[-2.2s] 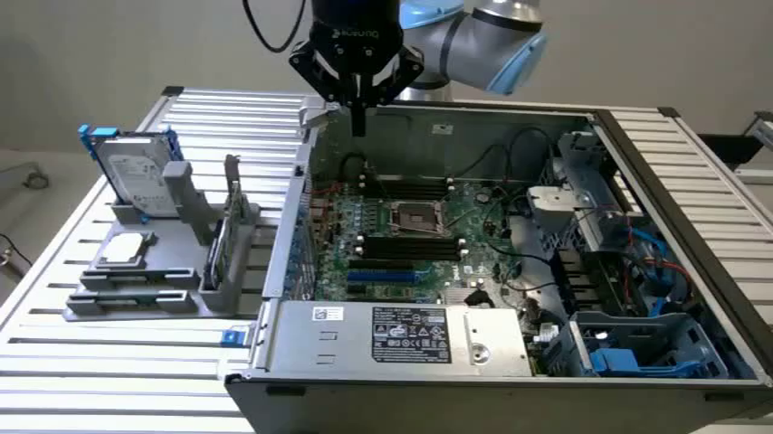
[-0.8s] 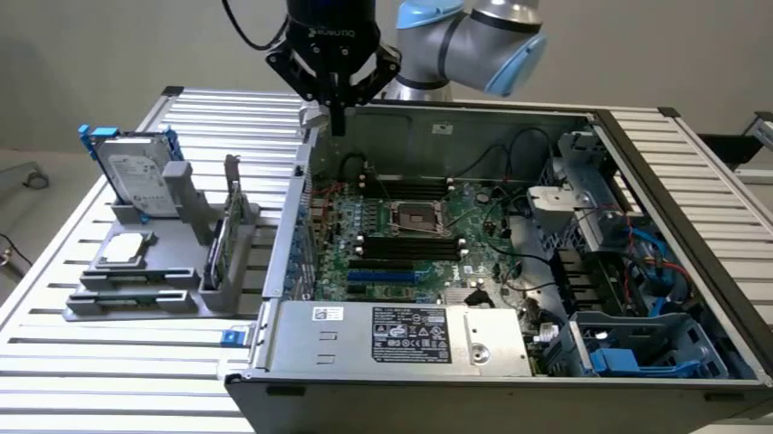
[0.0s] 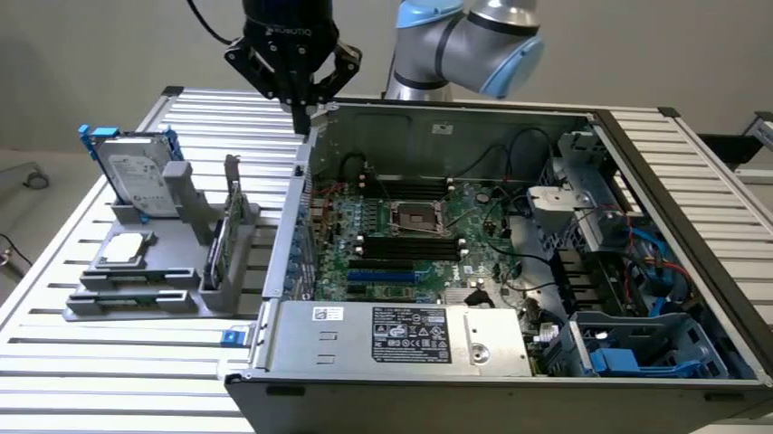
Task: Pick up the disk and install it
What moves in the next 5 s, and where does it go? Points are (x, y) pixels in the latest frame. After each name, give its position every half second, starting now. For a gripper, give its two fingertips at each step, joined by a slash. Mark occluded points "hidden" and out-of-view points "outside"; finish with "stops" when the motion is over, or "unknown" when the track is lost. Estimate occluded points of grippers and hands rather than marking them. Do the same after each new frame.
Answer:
black two-finger gripper: (298, 134)/(306, 133) (278, 130)/(286, 129) (259, 126)/(266, 125) (241, 121)/(248, 120) (224, 116)/(231, 115) (207, 112)/(214, 110) (190, 107)/(198, 106) (173, 103)/(181, 102) (156, 99)/(164, 97) (140, 97)/(149, 95) (126, 95)/(134, 93)

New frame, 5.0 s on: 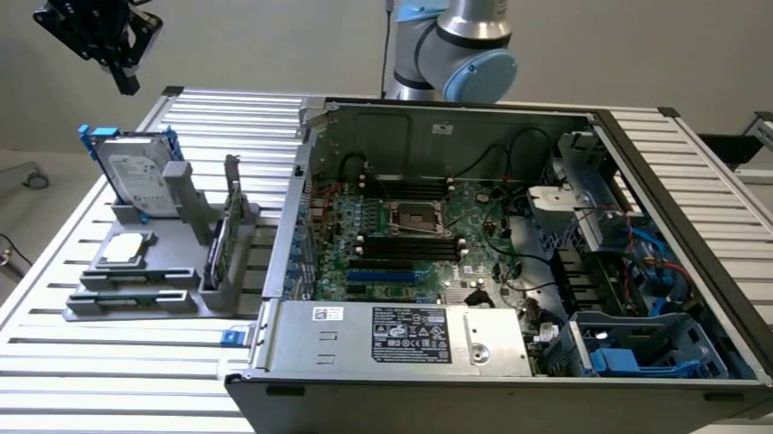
black two-finger gripper: (126, 95)/(134, 93) (120, 94)/(128, 92) (115, 94)/(123, 92) (113, 95)/(121, 93) (110, 96)/(119, 94) (108, 97)/(117, 94) (106, 98)/(116, 95) (106, 98)/(116, 95) (107, 99)/(116, 96) stops

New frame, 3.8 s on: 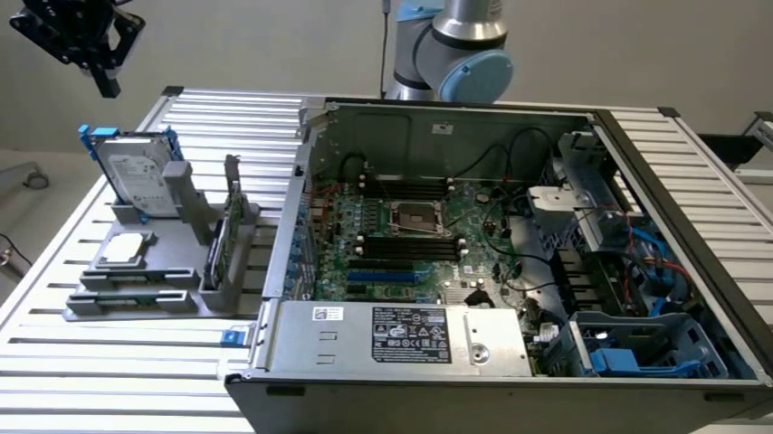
black two-finger gripper: (106, 98)/(116, 95) (107, 100)/(116, 98) (107, 103)/(116, 101) (108, 106)/(116, 104) (108, 109)/(116, 107) (109, 110)/(117, 109) stops

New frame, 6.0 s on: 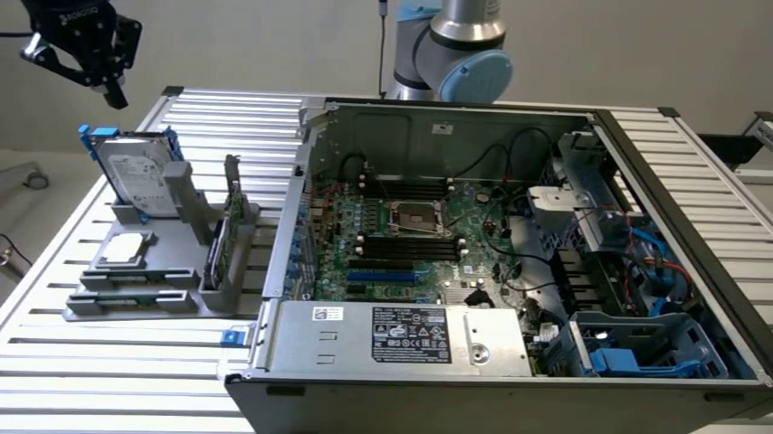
black two-finger gripper: (116, 108)/(123, 106) (116, 108)/(124, 105) (116, 107)/(124, 105) (116, 107)/(123, 105) (116, 107)/(123, 105) (116, 107)/(122, 104) (116, 107)/(121, 104) (115, 107)/(120, 104) (112, 107)/(117, 104) (105, 111)/(112, 103) (98, 118)/(108, 104)

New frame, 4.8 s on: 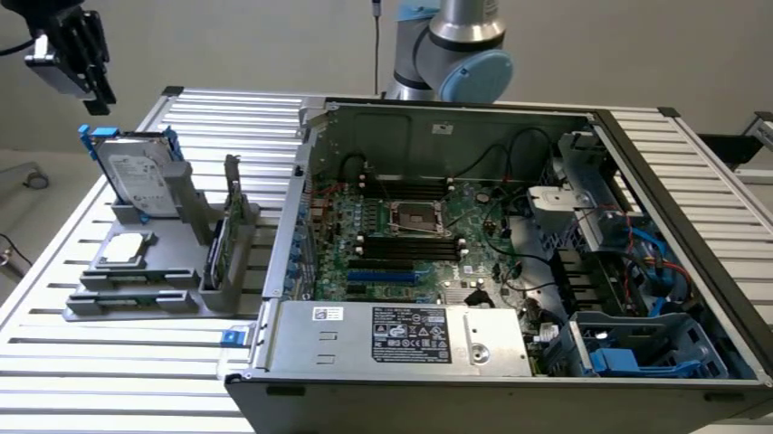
black two-finger gripper: (100, 115)/(109, 102) (96, 124)/(107, 106) (94, 131)/(107, 110) (97, 136)/(110, 115) (100, 141)/(112, 120) (102, 146)/(115, 125) (105, 151)/(117, 130) (107, 154)/(119, 134) (109, 158)/(121, 138) stops

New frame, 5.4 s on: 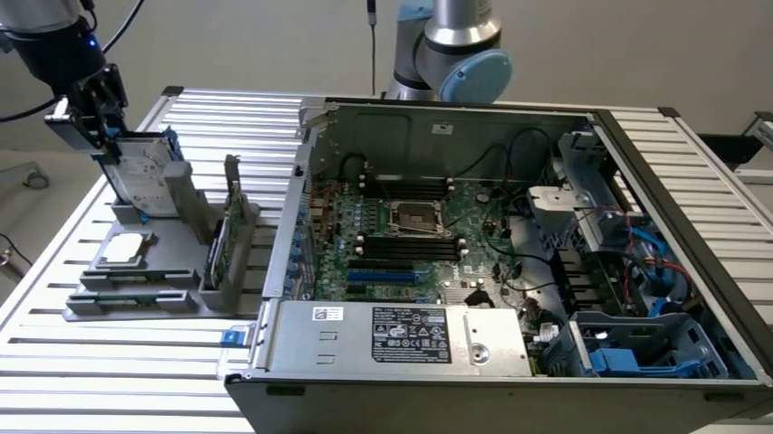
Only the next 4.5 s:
black two-finger gripper: (111, 163)/(123, 142) (111, 164)/(123, 144) (111, 165)/(123, 146) (112, 165)/(123, 148) (113, 165)/(122, 153) (114, 163)/(121, 156) stops

